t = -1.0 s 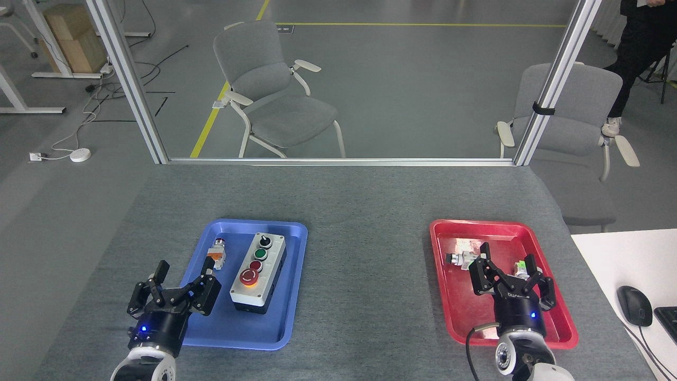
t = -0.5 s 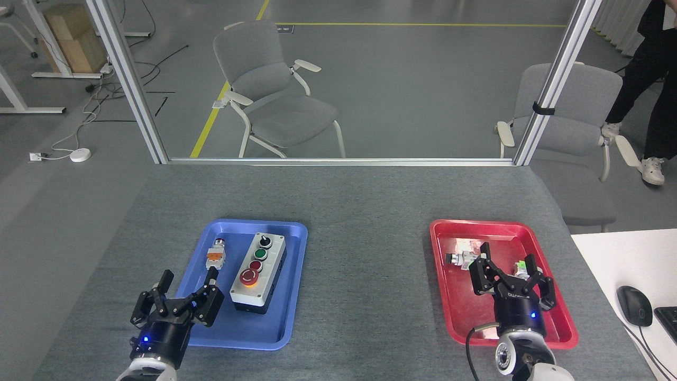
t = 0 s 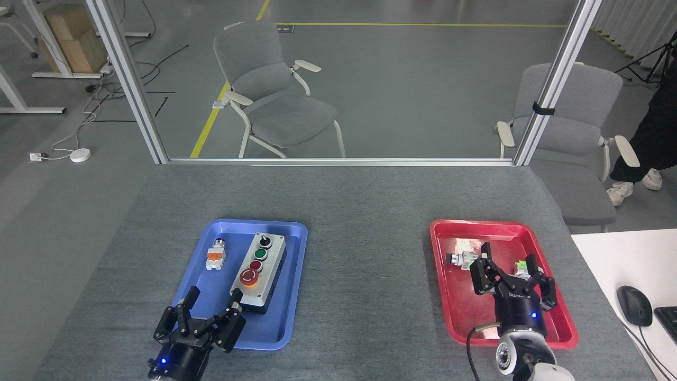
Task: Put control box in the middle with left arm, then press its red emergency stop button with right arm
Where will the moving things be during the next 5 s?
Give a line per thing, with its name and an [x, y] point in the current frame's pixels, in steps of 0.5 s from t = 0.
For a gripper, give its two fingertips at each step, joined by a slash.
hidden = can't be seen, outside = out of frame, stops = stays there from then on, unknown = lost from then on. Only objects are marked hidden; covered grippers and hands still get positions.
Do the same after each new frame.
gray control box with buttons: [258, 272] [258, 272] [258, 272] [258, 272] [259, 271] [263, 267] [302, 267] [357, 275] [368, 284] [367, 290] [366, 293]
robot's left gripper: [198, 286]/[235, 287] [228, 293]/[266, 298] [227, 291]/[264, 294] [228, 286]/[265, 288] [239, 282]/[275, 283] [261, 272]/[261, 272] [285, 270]/[285, 270] [364, 285]/[364, 285] [358, 285]/[373, 294] [345, 288]/[378, 309] [341, 295]/[377, 316]
robot's right gripper: [526, 253]/[485, 243] [527, 253]/[486, 243] [526, 253]/[485, 244] [526, 254]/[485, 244] [526, 254]/[485, 244] [526, 255]/[485, 245] [528, 255]/[487, 245] [538, 256]/[497, 245] [538, 257]/[497, 246] [533, 253]/[503, 244] [519, 240]/[519, 240]

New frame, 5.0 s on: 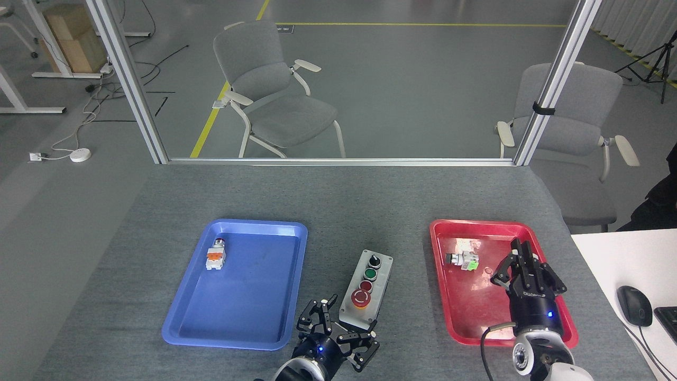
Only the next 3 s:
robot's left gripper: [339, 296]/[375, 318] [264, 301]/[304, 315] [164, 256]/[205, 256] [144, 248]/[187, 244] [146, 247]/[189, 243] [145, 250]/[188, 246] [163, 276]/[205, 272]
robot's right gripper: [518, 239]/[518, 239] [405, 230]/[405, 230] [361, 264]/[361, 264] [359, 279]/[359, 279] [354, 286]/[354, 286] [376, 279]/[343, 294] [471, 240]/[437, 237]

